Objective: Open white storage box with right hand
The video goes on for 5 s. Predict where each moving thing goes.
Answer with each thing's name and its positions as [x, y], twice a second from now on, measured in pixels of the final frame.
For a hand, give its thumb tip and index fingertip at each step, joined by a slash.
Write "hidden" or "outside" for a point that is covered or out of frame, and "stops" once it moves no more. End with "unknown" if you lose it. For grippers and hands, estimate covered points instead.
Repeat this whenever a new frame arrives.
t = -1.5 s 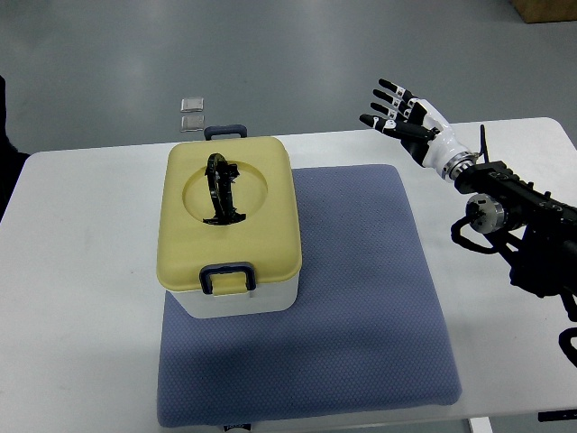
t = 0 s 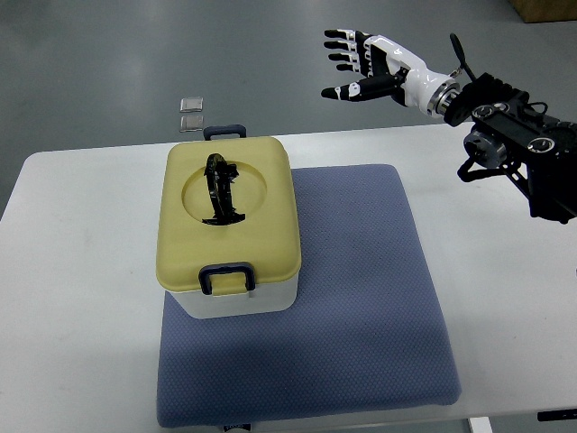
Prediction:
yellow box lid with black handle: [229, 212] [229, 212] [229, 212] [229, 212] [229, 212] [229, 212] [229, 212] [229, 212] [229, 212] [226, 208] [219, 200]
white and black robot hand: [323, 94]/[325, 33] [272, 75]/[246, 2] [259, 162]/[178, 115] [236, 180]/[145, 163] [231, 194]/[138, 195] [241, 199]/[156, 201] [240, 200]/[167, 205] [235, 197]/[188, 208] [232, 195]/[203, 207] [227, 185]/[211, 196] [223, 171]/[204, 183]

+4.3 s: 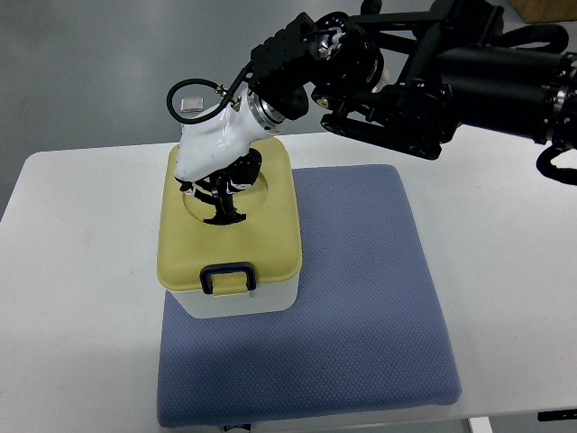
yellow box lid with black handle: [229, 212] [222, 204] [235, 174] [278, 113] [318, 101] [352, 161] [379, 210] stops
white and black robot hand: [229, 190]/[214, 202] [225, 177]/[207, 189] [243, 143]/[224, 151] [294, 77]/[276, 78] [338, 65]/[321, 61] [370, 132]/[351, 132] [396, 187]/[375, 190] [383, 154]/[362, 140] [369, 108]/[351, 71] [373, 108]/[381, 70] [375, 107]/[398, 69]

